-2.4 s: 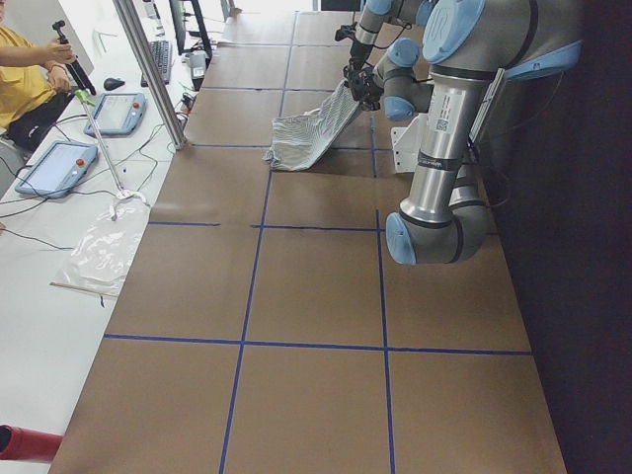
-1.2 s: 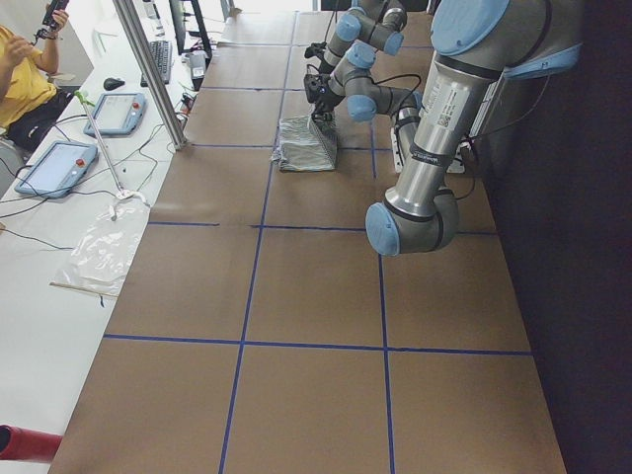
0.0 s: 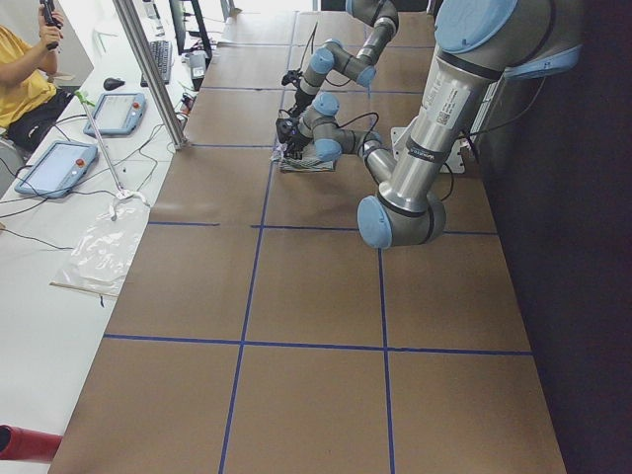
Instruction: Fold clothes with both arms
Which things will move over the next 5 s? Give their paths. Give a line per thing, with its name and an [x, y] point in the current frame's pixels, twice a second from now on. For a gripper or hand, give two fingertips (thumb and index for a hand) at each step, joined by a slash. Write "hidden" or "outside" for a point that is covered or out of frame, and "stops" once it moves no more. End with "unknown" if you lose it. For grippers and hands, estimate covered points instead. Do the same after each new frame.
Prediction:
black folding tripod: [48, 22] [52, 24] [56, 26] [57, 27] [53, 24] [43, 21] [34, 17] stops
hand on the left: [55, 29]/[62, 35] [56, 31]/[63, 37] [57, 33]/[64, 40] [56, 34]/[63, 41] [51, 31]/[57, 36] [40, 24]/[45, 24] [29, 17]/[32, 12] [29, 21]/[33, 20] [31, 25]/[35, 29] stops
hand on the right: [51, 16]/[53, 11] [55, 19]/[57, 15] [59, 22]/[61, 20] [61, 23]/[62, 21] [57, 20]/[58, 17] [49, 15]/[49, 10] [41, 9]/[39, 4] stops
robot's left gripper: [286, 156]/[286, 155] [286, 160]/[288, 145] [286, 163]/[289, 143] [287, 163]/[289, 143] [287, 161]/[290, 141] [288, 161]/[290, 140] [288, 164]/[290, 145] [290, 165]/[290, 147] [293, 165]/[294, 147] [280, 170]/[282, 153] [257, 179]/[260, 163]
robot's right gripper: [292, 122]/[293, 121] [290, 123]/[296, 115] [309, 136]/[314, 123] [309, 141]/[312, 127] [292, 139]/[296, 123] [264, 126]/[270, 110] [253, 115]/[259, 101] [258, 112]/[263, 97] stops

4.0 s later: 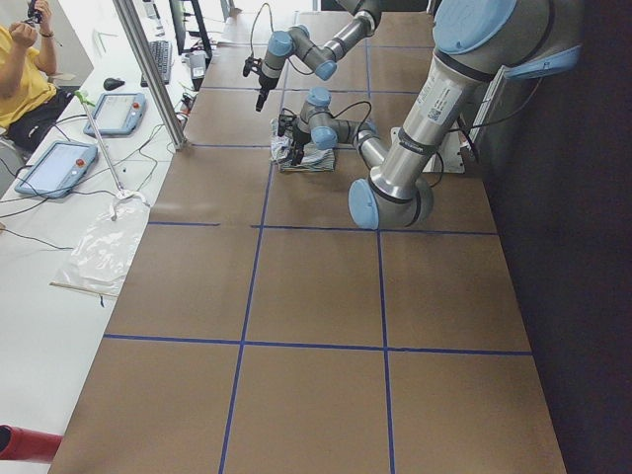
hand on the left: [31, 26]/[36, 30] [30, 26]/[35, 30] [28, 26]/[33, 31] [30, 25]/[35, 29] [38, 21]/[43, 20] [33, 18]/[39, 17] [32, 20]/[38, 22] [34, 25]/[40, 28] [35, 29]/[41, 34] stops
robot's left gripper: [293, 165]/[294, 148] [279, 170]/[281, 154] [256, 179]/[259, 163] [258, 166]/[264, 149] [271, 168]/[282, 152] [261, 211]/[281, 195] [262, 270]/[281, 247] [273, 317]/[285, 285] [291, 343]/[299, 308] [297, 348]/[306, 312] [295, 345]/[305, 310]
robot's right gripper: [259, 111]/[264, 97] [259, 111]/[264, 97] [260, 112]/[265, 98] [269, 106]/[273, 93] [288, 65]/[288, 53] [310, 29]/[307, 18] [325, 16]/[325, 5] [333, 12]/[335, 3] [337, 10]/[340, 2] stops

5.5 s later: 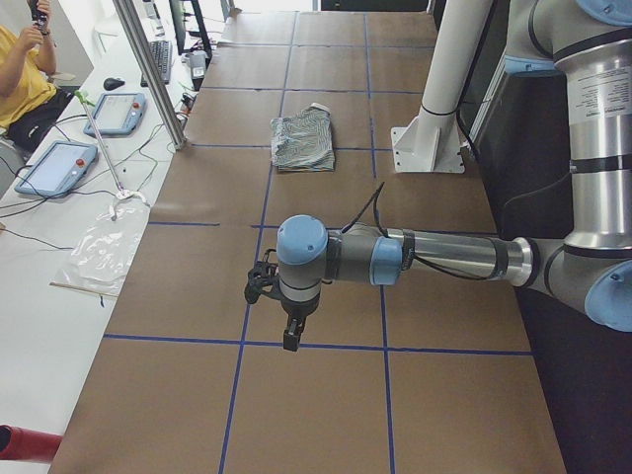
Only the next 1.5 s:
hand on the left: [38, 29]/[43, 35] [33, 23]/[39, 29] [28, 18]/[34, 23] [23, 13]/[29, 17]

